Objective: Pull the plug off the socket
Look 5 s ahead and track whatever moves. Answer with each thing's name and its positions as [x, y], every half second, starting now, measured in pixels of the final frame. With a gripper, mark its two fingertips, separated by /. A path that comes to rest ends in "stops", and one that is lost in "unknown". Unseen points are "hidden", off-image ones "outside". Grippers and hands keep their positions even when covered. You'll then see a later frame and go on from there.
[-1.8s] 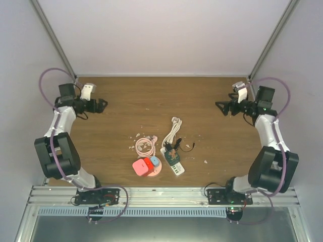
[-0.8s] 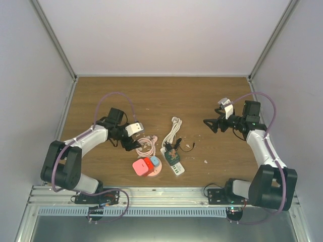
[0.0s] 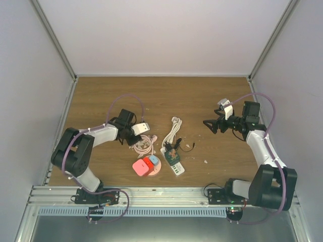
pink square plug: [141, 167] [137, 152] [137, 138] [139, 128] [141, 123] stops
red cube adapter: [147, 166] [143, 151] [143, 139] [144, 130] [146, 127] stops
small blue plug: [154, 160] [150, 146] [151, 136] [154, 129] [156, 128] stops
round pink socket: [152, 166] [148, 152] [149, 141] [151, 134] [152, 132] stops
coiled pink cable: [144, 145] [145, 132] [150, 121] [158, 115] [164, 114] stops
robot's left gripper: [138, 134]/[140, 139] [140, 122]/[143, 126] [148, 110]/[150, 114] [159, 107]/[161, 111] [168, 105]/[171, 114] [158, 88]/[166, 101] [119, 86]/[133, 93] [123, 104]/[135, 110] [124, 115]/[133, 116] [128, 121]/[134, 120] [135, 125]/[141, 125]
robot's right gripper: [204, 122]/[214, 112] [203, 122]/[214, 112] [203, 123]/[214, 112] [203, 123]/[214, 113] [203, 124]/[213, 113] [189, 120]/[197, 106] [167, 118]/[170, 101] [154, 128]/[155, 112] [150, 131]/[150, 116] [149, 132]/[150, 119] [148, 131]/[149, 121]

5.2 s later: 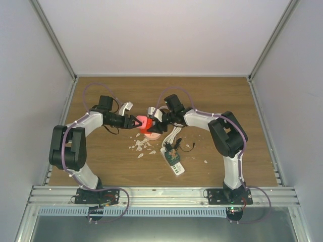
pink square plug: [141, 122] [142, 120] [142, 118] [143, 116] [143, 114] [143, 114] [141, 114] [139, 112] [137, 111] [137, 112] [141, 117]
robot's left gripper: [137, 125]/[142, 124] [139, 121]/[143, 122] [141, 118]/[146, 120] [141, 117]/[146, 119] [142, 116]/[144, 117] [141, 115]/[144, 116] [140, 115]/[142, 116] [138, 111]/[140, 111] [134, 111]/[136, 112] [136, 112]/[138, 112] [140, 116]/[141, 117]
robot's right gripper: [148, 131]/[148, 121] [146, 130]/[148, 120] [145, 129]/[148, 119] [145, 128]/[148, 119] [145, 127]/[148, 118] [145, 127]/[148, 118] [144, 127]/[147, 118] [144, 127]/[147, 118] [145, 128]/[148, 118] [150, 123]/[152, 109] [156, 123]/[155, 110]

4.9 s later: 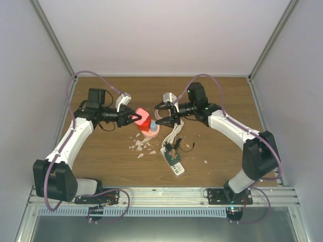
pink square plug: [140, 116] [145, 121] [147, 123] [148, 123] [148, 123] [148, 121] [141, 109] [141, 109] [142, 111] [144, 113] [146, 114]
robot's left gripper: [140, 115]/[141, 117] [145, 121]/[145, 123] [147, 122]/[148, 124] [145, 118]/[146, 124] [143, 120]/[144, 124] [143, 120]/[143, 122] [135, 110]/[136, 112] [136, 110]/[137, 112] [137, 112]/[138, 114] [139, 114]/[139, 116] [140, 115]/[141, 116]
robot's right gripper: [156, 122]/[155, 108] [154, 131]/[151, 120] [151, 126]/[151, 122] [151, 125]/[151, 123] [152, 125]/[152, 122] [153, 129]/[152, 118] [157, 122]/[157, 110] [151, 125]/[150, 115] [150, 124]/[148, 114] [150, 125]/[147, 115] [149, 126]/[147, 116]

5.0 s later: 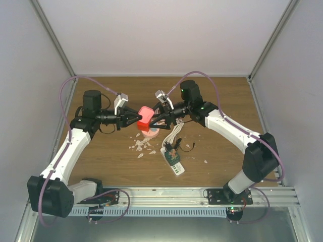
pink square plug: [146, 114] [148, 115] [149, 118] [145, 118] [129, 105] [113, 93] [105, 90] [104, 91] [102, 93] stops
robot's left gripper: [141, 115]/[141, 117] [143, 116]/[143, 117] [146, 117]/[146, 119] [143, 120]/[143, 122] [126, 110]/[127, 111] [108, 92]/[109, 93] [101, 92]/[103, 91] [100, 94]/[102, 93] [99, 94]/[102, 93] [93, 93]/[100, 91] [90, 87]/[100, 89]
robot's right gripper: [149, 126]/[147, 116] [149, 126]/[147, 116] [150, 124]/[147, 113] [158, 111]/[157, 99] [169, 110]/[172, 97] [171, 113]/[176, 100] [171, 113]/[175, 101] [170, 113]/[174, 101] [170, 113]/[174, 102] [170, 114]/[174, 102] [166, 122]/[170, 107]

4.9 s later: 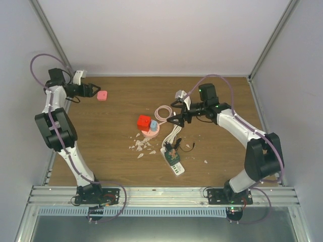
robot's left gripper: [90, 87]/[100, 89] [91, 89]/[103, 93] [95, 86]/[104, 93] [120, 99]/[124, 113] [136, 112]/[136, 127] [147, 119]/[146, 134] [149, 122]/[148, 132] stops
robot's right gripper: [167, 120]/[171, 106] [154, 129]/[157, 115] [152, 131]/[155, 119] [152, 129]/[153, 121] [154, 131]/[154, 124] stops

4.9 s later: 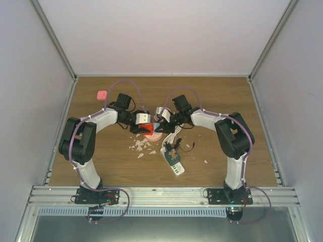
small blue plug: [157, 127] [156, 122] [156, 116] [159, 109] [162, 94] [164, 89] [165, 90] [155, 87] [133, 86] [108, 98] [104, 104]
robot's left gripper: [150, 122]/[150, 132] [151, 122]/[150, 133] [150, 120]/[149, 131] [145, 105]/[148, 119] [143, 86]/[151, 102] [160, 85]/[168, 99] [162, 87]/[166, 93] [156, 86]/[159, 91] [131, 85]/[134, 89] [104, 98]/[108, 99] [102, 105]/[104, 105]
robot's right gripper: [155, 130]/[156, 124] [154, 125]/[155, 119] [154, 121]/[156, 115] [157, 111]/[158, 105] [162, 93]/[164, 87] [164, 90]/[166, 86] [164, 89]/[167, 86] [163, 93]/[169, 84] [165, 101]/[172, 87] [168, 118]/[174, 103] [168, 120]/[174, 105]

